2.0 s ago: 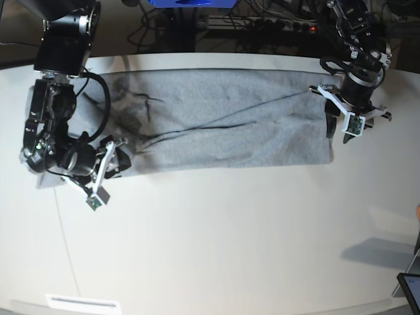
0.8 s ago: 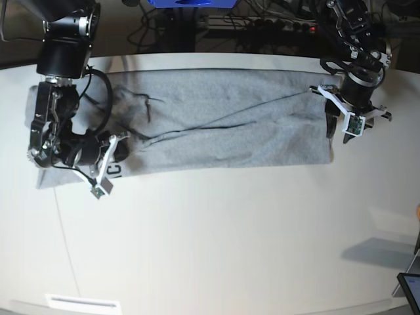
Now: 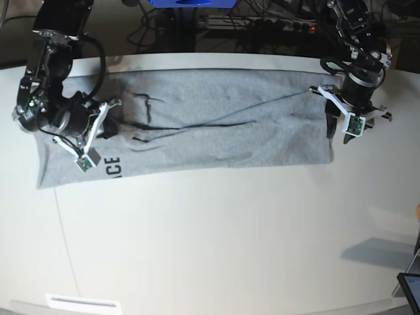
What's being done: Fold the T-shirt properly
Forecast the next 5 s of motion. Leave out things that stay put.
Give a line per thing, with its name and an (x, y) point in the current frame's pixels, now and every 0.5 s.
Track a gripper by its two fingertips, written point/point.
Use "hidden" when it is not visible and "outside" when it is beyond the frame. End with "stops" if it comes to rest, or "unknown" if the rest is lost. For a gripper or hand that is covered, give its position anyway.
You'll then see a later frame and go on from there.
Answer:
grey T-shirt: (180, 123) (180, 123) (180, 123) (180, 123) (180, 123) (180, 123) (180, 124) (181, 128) (181, 142) (180, 148) (180, 144)
robot's left gripper: (342, 137)/(328, 132) (347, 141)/(333, 136) (350, 139)/(337, 134) (353, 144)/(340, 139) (335, 161)/(321, 157) (310, 148)/(296, 144) (285, 123)/(273, 116) (299, 129)/(287, 122) (302, 153)/(290, 147) (303, 160)/(291, 154) (303, 159)/(292, 153)
robot's right gripper: (113, 132)/(112, 132) (117, 105)/(117, 106) (132, 102)/(132, 101) (132, 106)/(126, 104) (102, 138)/(89, 137) (118, 130)/(101, 134) (102, 126)/(82, 130) (102, 131)/(83, 134) (102, 143)/(83, 146) (101, 150)/(82, 152) (101, 140)/(81, 143)

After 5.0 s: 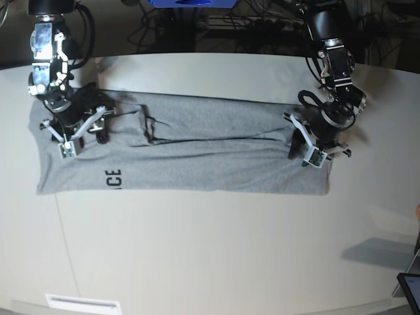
robot's left gripper: (303, 159)/(292, 153) (325, 172)/(313, 165) (384, 168)/(371, 166) (388, 148)/(377, 148) (393, 138)/(374, 140) (381, 142)/(365, 146) (357, 161)/(342, 164) (339, 159)/(326, 161) (323, 163)/(310, 165) (322, 164)/(309, 166) (316, 159)/(315, 159)
robot's right gripper: (101, 140)/(81, 143) (96, 151)/(75, 155) (89, 155)/(67, 159) (104, 151)/(82, 156) (105, 145)/(83, 150) (106, 140)/(84, 145) stops

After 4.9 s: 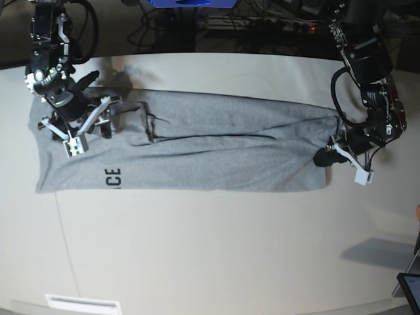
grey T-shirt: (180, 142) (184, 143) (175, 142) (161, 142) (152, 142) (149, 142) (144, 142) (140, 142) stops
robot's left gripper: (316, 158)/(315, 158) (315, 169)/(314, 169) (287, 173)/(285, 173) (239, 170)/(237, 169) (215, 161)/(213, 160) (199, 162)/(198, 161) (172, 165)/(171, 165) (169, 164)/(166, 162) (131, 190)/(127, 183) (267, 197)/(267, 197) (341, 151)/(341, 151)
robot's right gripper: (106, 137)/(84, 142) (106, 137)/(84, 142) (106, 135)/(84, 141) (105, 135)/(84, 141) (105, 135)/(84, 141) (106, 135)/(85, 140) (106, 135)/(85, 140) (106, 135)/(85, 140) (106, 134)/(85, 139) (115, 138)/(93, 145) (168, 147)/(146, 158)

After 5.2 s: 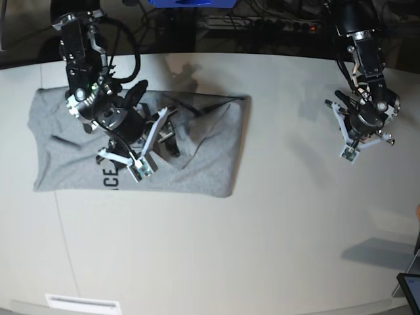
robot's left gripper: (349, 131)/(349, 131) (372, 124)/(372, 124) (371, 122)/(370, 122) (371, 122)/(370, 122) (369, 122)/(369, 122) (368, 122)/(368, 122) (361, 125)/(361, 125) (356, 127)/(356, 127) (354, 129)/(353, 129) (353, 131)/(353, 131) (350, 132)/(350, 132)
robot's right gripper: (173, 157)/(151, 169) (186, 154)/(165, 166) (185, 153)/(165, 165) (183, 157)/(163, 168) (171, 158)/(170, 158) (170, 134)/(170, 134) (154, 129)/(153, 129) (155, 109)/(154, 109) (155, 103)/(141, 104) (136, 97)/(123, 95) (135, 89)/(123, 85)

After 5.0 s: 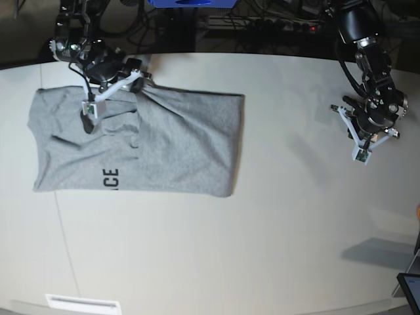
robot's left gripper: (350, 132)/(350, 132) (351, 133)/(351, 133) (340, 134)/(340, 134) (339, 135)/(339, 135) (339, 133)/(339, 133) stops
robot's right gripper: (135, 89)/(123, 85) (116, 98)/(105, 94) (114, 105)/(104, 99) (123, 149)/(115, 142) (161, 176)/(144, 170) (147, 174)/(130, 169) (151, 175)/(133, 172) (148, 175)/(134, 172) (144, 169)/(126, 168) (152, 170)/(140, 169) (146, 181)/(145, 181)

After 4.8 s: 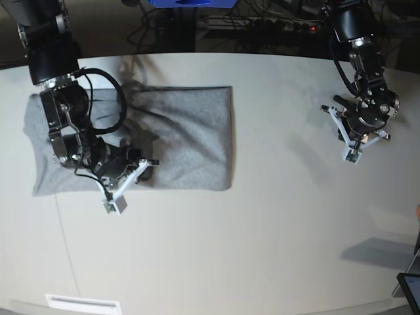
grey T-shirt: (131, 140) (128, 143) (125, 145) (124, 144) (124, 144) (124, 144) (124, 144) (145, 150) (172, 155) (198, 157) (203, 157)
robot's left gripper: (338, 132)/(338, 132) (339, 132)/(338, 132) (339, 132)/(339, 132) (339, 132)/(339, 132) (321, 161)/(321, 161) (223, 200)/(211, 188) (183, 164)/(175, 152) (201, 164)/(193, 152) (247, 165)/(237, 155) (277, 177)/(266, 167) (306, 174)/(295, 165)
robot's right gripper: (148, 175)/(147, 175) (143, 185)/(142, 185) (133, 181)/(132, 182) (132, 188)/(121, 190) (130, 186)/(117, 190) (67, 170)/(55, 169) (61, 153)/(49, 152) (68, 146)/(56, 145) (59, 137)/(47, 139) (76, 150)/(51, 153) (93, 153)/(75, 151)

